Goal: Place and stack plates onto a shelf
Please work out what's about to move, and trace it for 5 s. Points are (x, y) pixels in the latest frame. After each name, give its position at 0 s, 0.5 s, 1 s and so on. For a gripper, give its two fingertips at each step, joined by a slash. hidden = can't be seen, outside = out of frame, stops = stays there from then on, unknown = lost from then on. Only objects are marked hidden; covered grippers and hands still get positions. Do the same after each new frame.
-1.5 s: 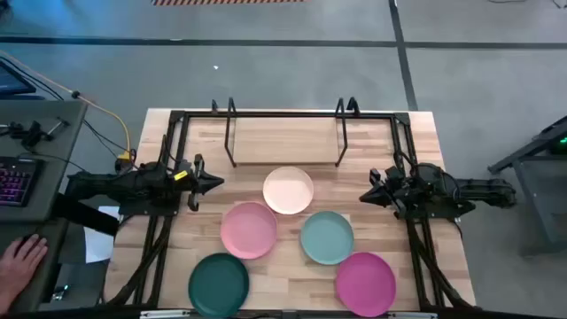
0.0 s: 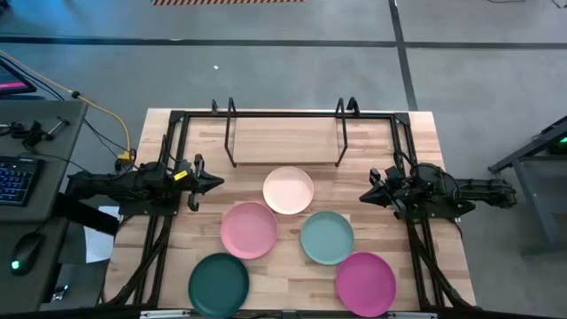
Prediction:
light teal plate: (327, 237) (327, 237) (327, 237) (327, 237) (327, 237) (327, 237) (327, 237) (327, 237) (326, 236) (321, 230) (317, 224)
robot's left gripper: (224, 182)/(224, 182) (224, 182)/(224, 182) (224, 182)/(224, 182) (224, 182)/(224, 182) (224, 182)/(224, 182) (224, 182)/(224, 182) (224, 181)/(224, 181) (219, 171)/(219, 171) stops
robot's right gripper: (360, 200)/(360, 200) (360, 200)/(360, 200) (360, 200)/(360, 200) (360, 200)/(360, 200) (373, 155)/(373, 155) (365, 148)/(365, 148) (343, 152)/(343, 152) (347, 211)/(351, 204) (350, 225)/(358, 219) (348, 225)/(353, 222) (347, 227)/(348, 227)

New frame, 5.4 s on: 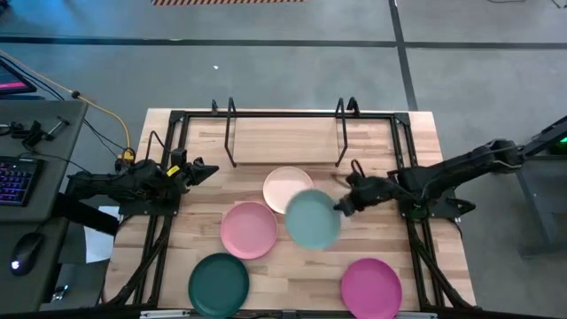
light teal plate: (313, 219) (309, 181) (305, 144) (306, 136) stops
robot's left gripper: (219, 169)/(219, 169) (219, 167)/(219, 167) (219, 167)/(219, 167) (219, 168)/(219, 168) (219, 168)/(219, 168) (219, 168)/(219, 168) (219, 168)/(219, 168) (209, 155)/(207, 157) (237, 155)/(236, 164) (242, 153)/(242, 160) (215, 203)/(223, 208)
robot's right gripper: (333, 206)/(333, 206) (323, 167)/(323, 167) (321, 160)/(321, 160) (324, 152)/(324, 152) (325, 151)/(326, 152) (324, 151)/(329, 157) (315, 169)/(323, 171) (315, 184)/(321, 181) (327, 163)/(331, 158) stops

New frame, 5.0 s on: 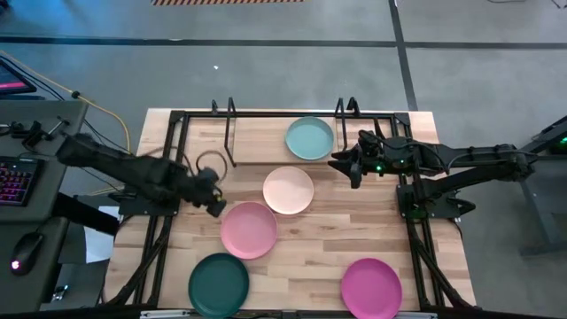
pink plate: (249, 230) (249, 230) (250, 231) (252, 223) (260, 183) (265, 152) (262, 140) stops
robot's left gripper: (215, 203)/(223, 208) (221, 221)/(229, 223) (223, 224)/(231, 226) (229, 223)/(229, 224) (244, 194)/(245, 194) (254, 175)/(254, 175) (251, 159)/(251, 159) (247, 158)/(248, 157) (246, 159)/(249, 155) (249, 166)/(253, 159) (265, 171)/(267, 174)

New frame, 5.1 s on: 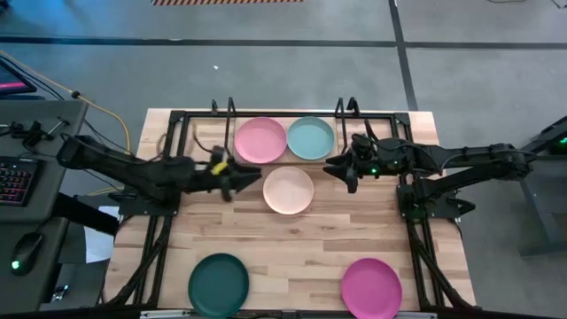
dark green plate: (219, 285) (219, 285) (219, 285) (219, 285) (218, 285) (225, 272) (248, 212) (268, 151) (266, 145) (263, 134) (265, 137)
robot's left gripper: (262, 170)/(262, 174) (247, 164)/(246, 173) (244, 215)/(242, 224) (221, 249)/(219, 256) (222, 251)/(220, 258) (220, 252)/(220, 253) (243, 187)/(243, 187) (245, 159)/(245, 159) (253, 166)/(253, 166) (247, 152)/(247, 152) (245, 153)/(247, 151)

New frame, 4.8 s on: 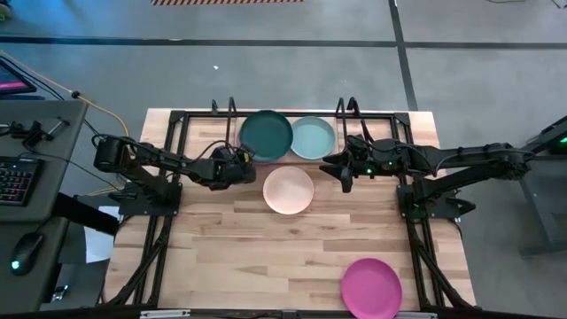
robot's left gripper: (247, 153)/(248, 152) (242, 153)/(246, 148) (254, 139)/(259, 137) (250, 158)/(250, 159) (241, 148)/(241, 148) (241, 143)/(241, 143) (240, 138)/(240, 138) stops
robot's right gripper: (320, 167)/(323, 160) (320, 167)/(323, 160) (319, 161)/(322, 155) (311, 157)/(314, 152) (295, 131)/(296, 130) (297, 134)/(297, 134) (295, 133)/(295, 133) stops

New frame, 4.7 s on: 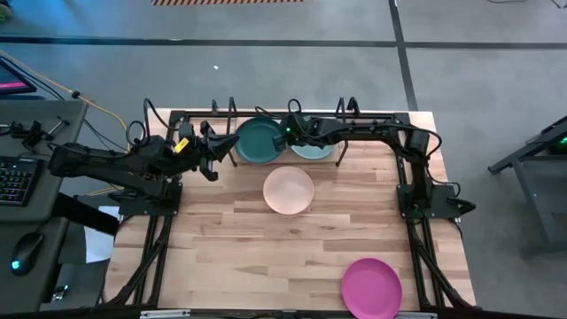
magenta plate: (371, 290) (371, 290) (371, 290) (371, 290) (371, 290) (371, 290) (371, 290) (371, 290) (357, 289) (335, 285) (291, 190)
robot's right gripper: (288, 135)/(288, 135) (299, 133)/(299, 133) (312, 153)/(312, 153) (321, 153)/(321, 153) (319, 164)/(319, 164) (359, 232)/(361, 225) (383, 261)/(388, 254) (378, 274)/(383, 266) (378, 274)/(378, 273) (355, 273)/(355, 273) (310, 181)/(310, 181)

